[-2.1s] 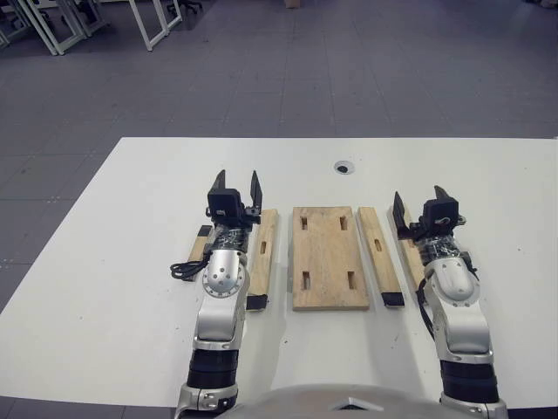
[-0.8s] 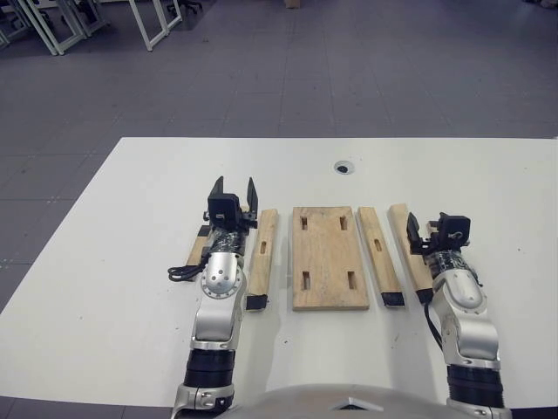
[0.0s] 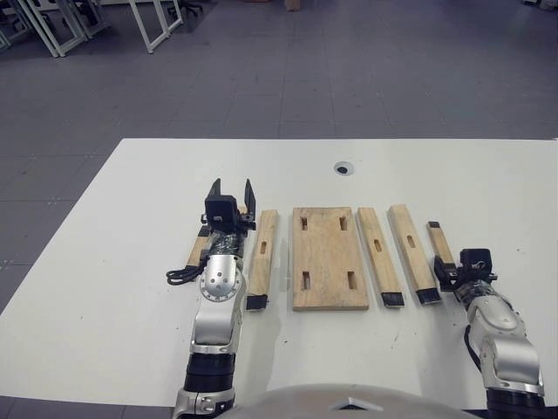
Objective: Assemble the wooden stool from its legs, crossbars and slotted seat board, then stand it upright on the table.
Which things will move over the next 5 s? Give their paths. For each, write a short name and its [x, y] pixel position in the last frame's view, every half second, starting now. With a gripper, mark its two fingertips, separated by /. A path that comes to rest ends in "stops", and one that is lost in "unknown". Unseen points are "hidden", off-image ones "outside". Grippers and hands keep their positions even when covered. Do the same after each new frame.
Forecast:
short wooden crossbar with black ends: [441, 248] [439, 248] [403, 193] [328, 199] [314, 204] [291, 202] [263, 197] [226, 217] [215, 226] stops
left gripper: [219, 179]/[248, 179] [218, 180]/[247, 180] [273, 178]/[292, 173] [304, 175]/[318, 165] [306, 181]/[314, 174] [280, 181]/[285, 176] [248, 180]/[253, 175] [214, 200]/[220, 197] [207, 209]/[215, 207] [182, 171]/[199, 170] [188, 157]/[205, 155]
right gripper: [436, 256]/[465, 254] [433, 258]/[452, 258] [400, 209]/[416, 204] [338, 216]/[348, 201] [326, 223]/[335, 206] [330, 228]/[341, 209] [336, 233]/[350, 210] [347, 235]/[361, 215] [352, 236]/[367, 216] stops

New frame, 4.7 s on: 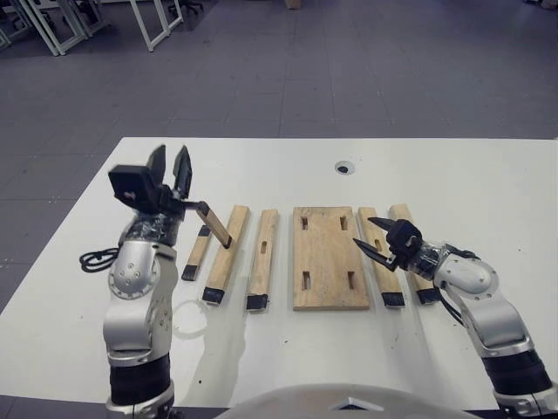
slotted wooden seat board: [327, 257] [327, 257] [327, 257] [327, 257] [327, 257] [327, 257] [327, 257] [327, 257] [327, 257] [325, 257] [315, 259]
short wooden crossbar with black ends: [215, 225] [217, 226] [217, 225] [218, 224] [227, 188] [256, 139] [322, 136] [327, 139] [340, 152] [357, 173] [348, 174]
slotted wooden leg with black tip: [227, 254] [228, 254] [229, 253] [229, 251] [248, 219] [292, 176] [369, 176] [378, 180] [388, 188] [396, 195] [388, 191]
left gripper: [163, 145]/[185, 145] [204, 165]/[218, 162] [205, 205]/[227, 205] [207, 245]/[235, 247] [227, 237]/[254, 238] [266, 207]/[287, 206] [315, 216]/[335, 222] [320, 219]/[337, 229] [310, 227]/[325, 242] [284, 241]/[298, 262] [280, 245]/[290, 268]
right gripper: [353, 238]/[368, 218] [350, 240]/[365, 221] [350, 243]/[365, 223] [350, 245]/[365, 226] [347, 235]/[364, 219] [345, 216]/[360, 206] [357, 202]/[353, 195] [357, 204]/[350, 196] [361, 208]/[357, 200] [369, 213]/[374, 205] [362, 211]/[369, 198]

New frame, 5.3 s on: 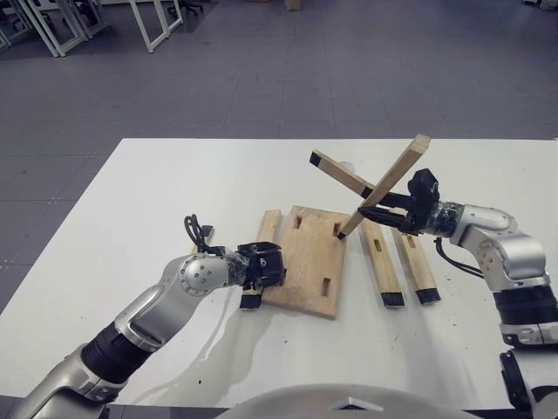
short wooden crossbar with black ends: [343, 175] [331, 174] [329, 185] [317, 189] [318, 185] [320, 184] [321, 183] [322, 185] [322, 184] [325, 186] [325, 187]
slotted wooden leg with black tip: [383, 188] [370, 187] [370, 192] [356, 193] [356, 188] [358, 188] [361, 188] [361, 189] [362, 189] [366, 189] [367, 189]
left gripper: [278, 248]/[286, 271] [274, 245]/[278, 269] [273, 243]/[277, 267] [274, 242]/[278, 266] [273, 241]/[278, 264] [273, 240]/[279, 264] [274, 240]/[279, 264] [274, 240]/[279, 264] [274, 240]/[279, 264] [267, 244]/[278, 267] [259, 248]/[271, 271]
right gripper: [358, 209]/[366, 194] [349, 206]/[361, 191] [349, 215]/[363, 199] [338, 216]/[352, 200] [344, 195]/[358, 179] [376, 113]/[398, 99] [409, 31]/[438, 19] [353, 90]/[377, 72] [391, 3]/[418, 0] [426, 161]/[456, 159] [409, 261]/[437, 259]

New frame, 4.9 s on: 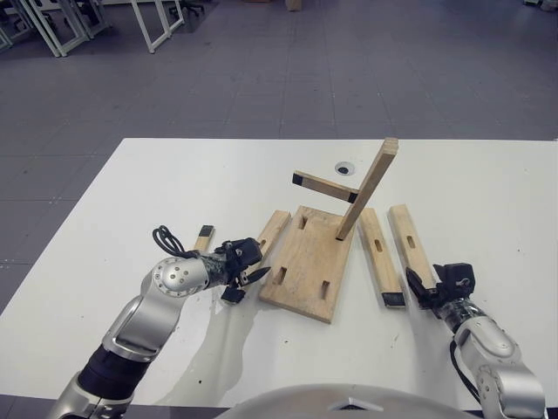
slotted wooden seat board: [312, 263] [316, 263] [352, 259] [359, 256] stops
short wooden crossbar with black ends: [325, 187] [326, 187] [337, 185] stops
slotted wooden leg with black tip: [367, 189] [369, 187] [375, 170] stops
slotted wooden leg with black tip: [380, 256] [380, 256] [394, 253] [405, 249] stops
slotted wooden leg with black tip: [413, 253] [429, 217] [461, 13] [384, 58] [312, 109] [291, 151] [273, 165] [262, 177] [278, 187] [290, 189] [296, 188]
left gripper: [258, 244]/[270, 268] [263, 264]/[274, 285] [319, 266]/[328, 292] [297, 219]/[313, 241] [311, 160]/[333, 149] [335, 151]/[347, 156] [309, 166]/[322, 174] [290, 179]/[303, 190] [297, 186]/[309, 196] [306, 189]/[316, 200] [311, 190]/[321, 202]
right gripper: [406, 267]/[434, 264] [422, 238]/[449, 238] [449, 58]/[488, 61] [392, 116]/[422, 109] [357, 180]/[373, 165] [348, 213]/[360, 194] [352, 234]/[360, 214] [355, 254]/[359, 233] [352, 272]/[360, 250] [352, 280]/[360, 257] [354, 254]/[364, 230]

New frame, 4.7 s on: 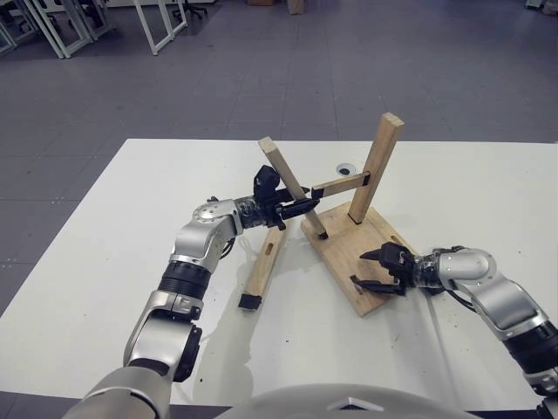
slotted wooden leg with black tip: [294, 188] [297, 188] [300, 188] [302, 188] [305, 188] [308, 188] [311, 189] [311, 189] [309, 188] [306, 188] [302, 186]
left gripper: [310, 189]/[320, 201] [311, 190]/[322, 202] [313, 191]/[324, 204] [315, 191]/[325, 204] [317, 192]/[327, 205] [319, 192]/[329, 206] [322, 194]/[332, 208] [318, 200]/[331, 214] [291, 201]/[308, 214] [231, 199]/[252, 208] [182, 226]/[206, 232]
right gripper: [352, 280]/[360, 257] [355, 237]/[367, 213] [359, 193]/[373, 169] [348, 167]/[363, 143] [328, 152]/[341, 127] [315, 148]/[328, 124] [324, 174]/[335, 155] [335, 152]/[350, 132] [370, 164]/[388, 147] [398, 253]/[408, 238] [397, 275]/[402, 257]

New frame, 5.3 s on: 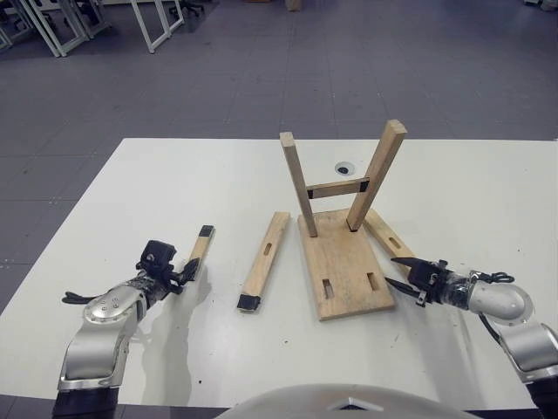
short wooden crossbar with black ends: [198, 252] [201, 252] [203, 252] [227, 231] [282, 179] [338, 128] [364, 120] [394, 155] [416, 213] [423, 214] [441, 207]
slotted wooden leg with black tip: [402, 252] [402, 252] [402, 252] [402, 252] [402, 252] [402, 252] [402, 252] [402, 252] [402, 252] [409, 247] [432, 238]
left gripper: [173, 252]/[199, 258] [182, 256]/[202, 260] [190, 259]/[206, 262] [213, 242]/[227, 247] [259, 194]/[275, 205] [305, 147]/[322, 164] [310, 147]/[328, 170] [290, 170]/[308, 193] [255, 176]/[274, 192] [255, 180]/[274, 195] [255, 183]/[275, 198]
right gripper: [385, 278]/[391, 259] [383, 259]/[392, 242] [381, 241]/[393, 225] [376, 206]/[390, 194] [367, 147]/[381, 140] [357, 89]/[372, 87] [368, 91]/[383, 91] [394, 139]/[407, 138] [414, 201]/[423, 198] [421, 203]/[430, 199] [435, 197]/[447, 193]

